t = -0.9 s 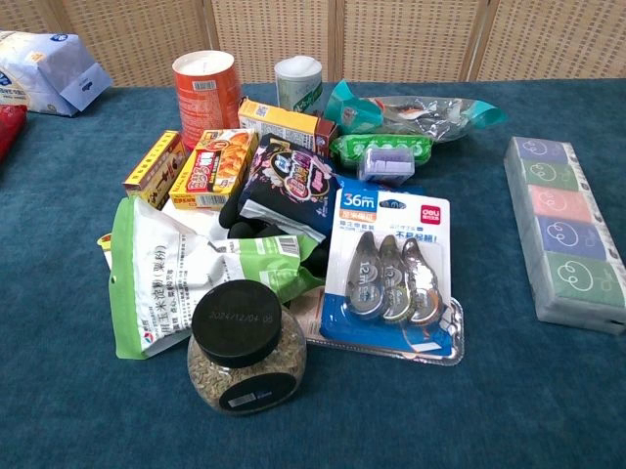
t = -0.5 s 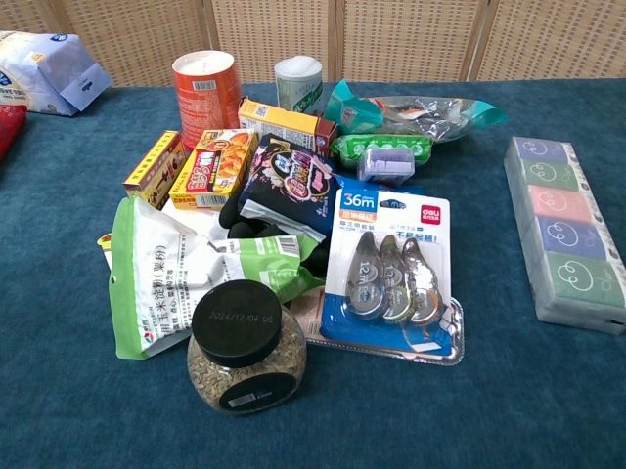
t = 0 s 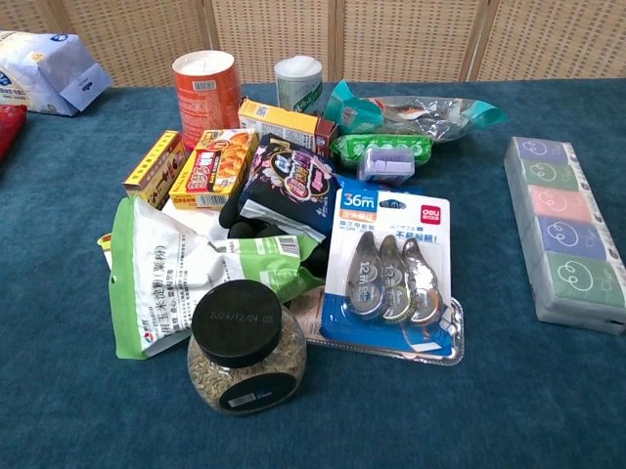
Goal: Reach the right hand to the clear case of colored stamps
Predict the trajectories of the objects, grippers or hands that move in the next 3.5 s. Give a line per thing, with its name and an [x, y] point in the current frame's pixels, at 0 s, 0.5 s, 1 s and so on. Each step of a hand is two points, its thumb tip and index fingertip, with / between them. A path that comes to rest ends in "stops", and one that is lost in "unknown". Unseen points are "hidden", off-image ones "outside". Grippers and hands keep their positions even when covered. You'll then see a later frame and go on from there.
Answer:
clear case of colored packets: [564, 231] [564, 231] [556, 229] [522, 222] [514, 221] [514, 221] [519, 218] [526, 215]
five-fingered robot hand: outside outside [624, 308]/[590, 246] [624, 295]/[555, 233] [624, 246]/[517, 177] [583, 255]/[465, 188] [544, 273]/[444, 214] [533, 276]/[463, 225]

